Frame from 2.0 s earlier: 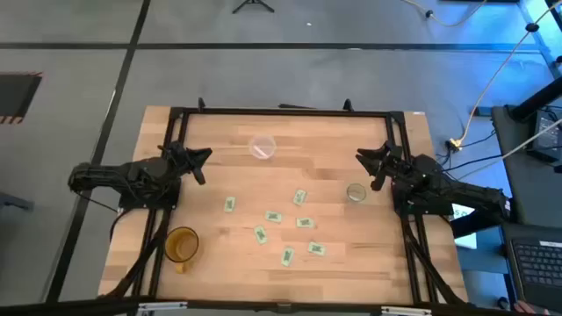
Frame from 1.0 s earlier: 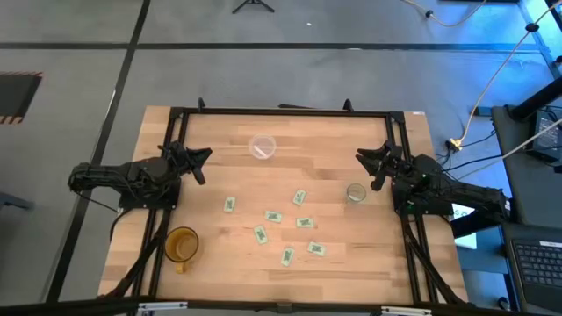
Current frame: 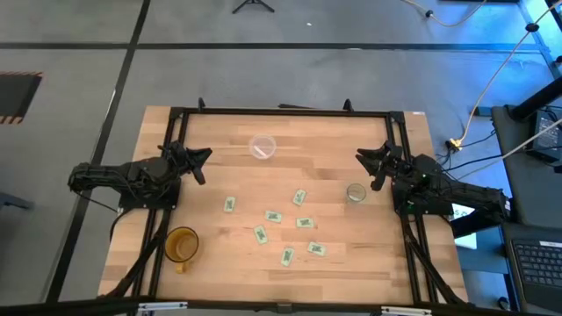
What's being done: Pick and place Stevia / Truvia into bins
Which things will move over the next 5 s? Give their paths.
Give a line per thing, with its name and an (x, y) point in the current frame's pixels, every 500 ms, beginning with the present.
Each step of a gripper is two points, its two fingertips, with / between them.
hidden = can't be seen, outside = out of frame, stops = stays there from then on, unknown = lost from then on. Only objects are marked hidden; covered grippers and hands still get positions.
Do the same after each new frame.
robot's left gripper: (210, 149)/(212, 151) (210, 149)/(212, 151) (210, 148)/(211, 150) (210, 148)/(211, 150) (210, 149)/(211, 150) (210, 149)/(212, 151) (216, 159)/(217, 161) (217, 162)/(218, 164) stops
robot's right gripper: (355, 155)/(357, 150) (356, 154)/(358, 148) (356, 154)/(359, 147) (366, 143)/(369, 136) (339, 167)/(338, 158) (322, 208)/(318, 201) (305, 237)/(301, 230) (309, 247)/(306, 241) (312, 245)/(309, 239) stops

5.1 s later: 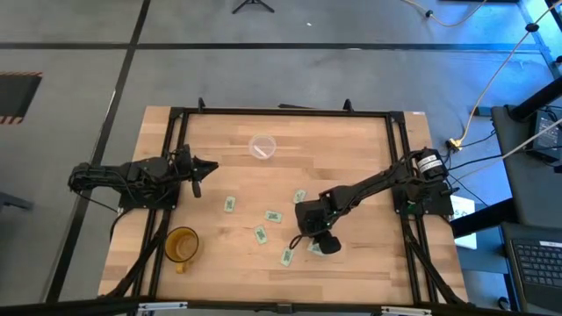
green sweetener packet: (316, 249) (316, 249) (316, 249) (317, 247) hidden hidden (356, 186) (354, 193) stops
robot's right gripper: (314, 245)/(311, 239) (314, 248)/(311, 242) (315, 249)/(313, 246) (313, 245)/(313, 245) (308, 223)/(308, 223) (345, 180)/(345, 180) (352, 182)/(352, 182) (353, 190)/(353, 190) stops

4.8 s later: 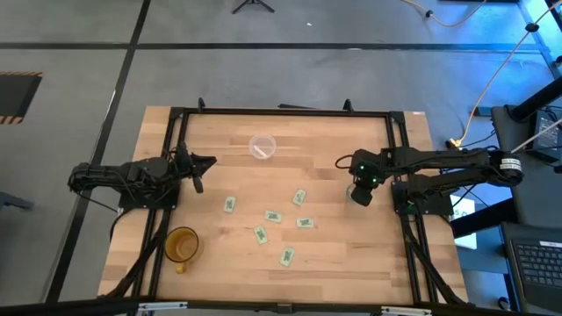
robot's right gripper: (354, 191)/(355, 190) (354, 192)/(355, 191) (332, 180)/(335, 177) (322, 178)/(326, 174) (309, 211)/(314, 207) (310, 218)/(315, 214) (309, 220)/(314, 216) (309, 225)/(314, 220) (312, 223)/(314, 222) (317, 217)/(317, 217) (363, 191)/(363, 191)

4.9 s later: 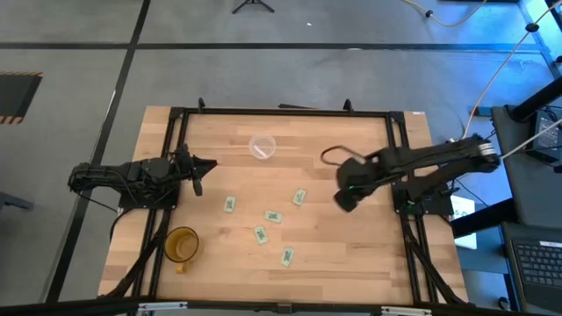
robot's right gripper: (353, 194)/(353, 194) (370, 192)/(370, 192) (366, 194)/(366, 194) (364, 189)/(364, 189) (361, 192)/(361, 192) (364, 193)/(364, 193) (358, 192)/(359, 192) (358, 192)/(360, 190) (351, 185)/(356, 180) (312, 184)/(316, 179) (305, 194)/(310, 190)

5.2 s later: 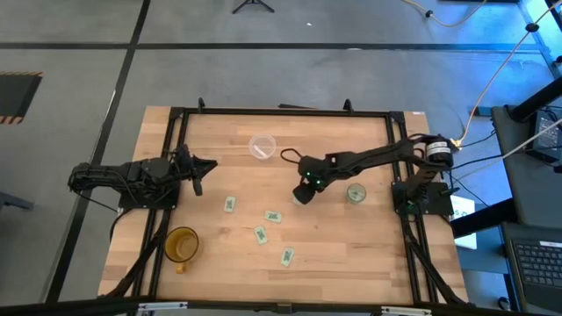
robot's left gripper: (217, 162)/(217, 164) (217, 162)/(217, 164) (217, 162)/(217, 164) (217, 162)/(217, 164) (217, 162)/(217, 164) (226, 167)/(226, 168) (251, 177)/(251, 177) (276, 194)/(276, 194) (294, 195)/(292, 198) (301, 206)/(299, 209) (298, 205)/(295, 209)

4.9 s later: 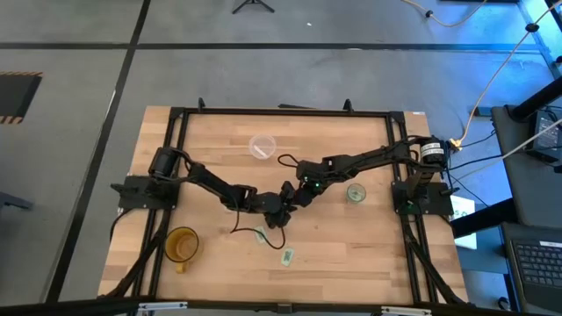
robot's left gripper: (298, 205)/(295, 209) (300, 206)/(297, 210) (298, 206)/(295, 210) (294, 204)/(293, 209) (295, 202)/(294, 207) (296, 204)/(296, 206) (296, 204)/(296, 204) (290, 183)/(290, 183) (294, 177)/(294, 177) stops
robot's right gripper: (307, 199)/(307, 199) (307, 199)/(307, 199) (307, 199)/(307, 199) (306, 199)/(306, 199) (303, 200)/(303, 200) (302, 201)/(302, 201) (303, 192)/(305, 190) (306, 181)/(311, 175) (306, 176)/(309, 168) (303, 180)/(305, 171) (301, 181)/(302, 171)

